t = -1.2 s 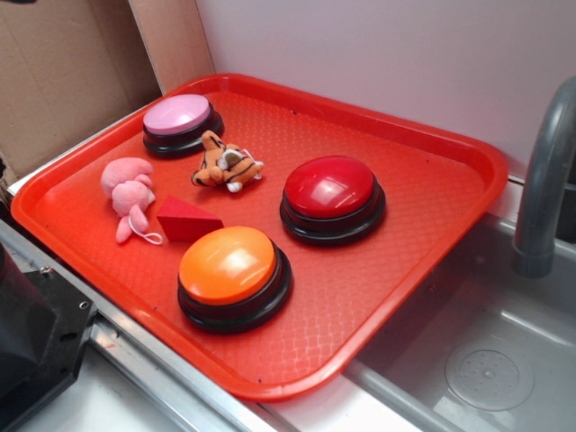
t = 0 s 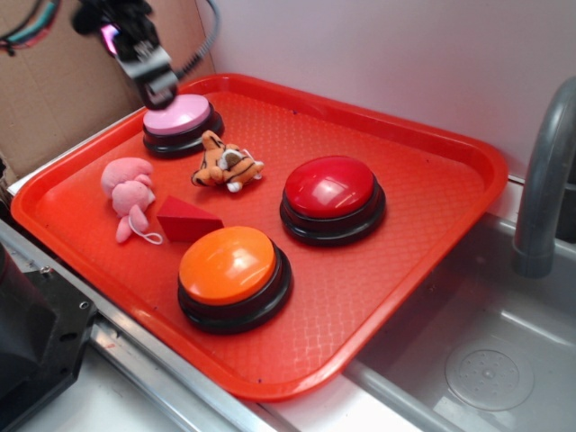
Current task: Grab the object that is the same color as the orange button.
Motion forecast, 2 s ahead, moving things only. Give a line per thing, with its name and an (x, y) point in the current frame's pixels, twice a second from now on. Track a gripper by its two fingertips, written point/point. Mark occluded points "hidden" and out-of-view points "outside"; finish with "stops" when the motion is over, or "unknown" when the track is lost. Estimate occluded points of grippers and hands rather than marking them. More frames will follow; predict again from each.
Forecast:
orange plush tiger: (227, 166) (227, 166) (219, 165) (205, 140) (192, 116)
robot's right gripper: (135, 60)/(166, 98) (214, 115)/(227, 161) (244, 142)/(255, 183) (236, 153)/(243, 179) (223, 114)/(241, 129)

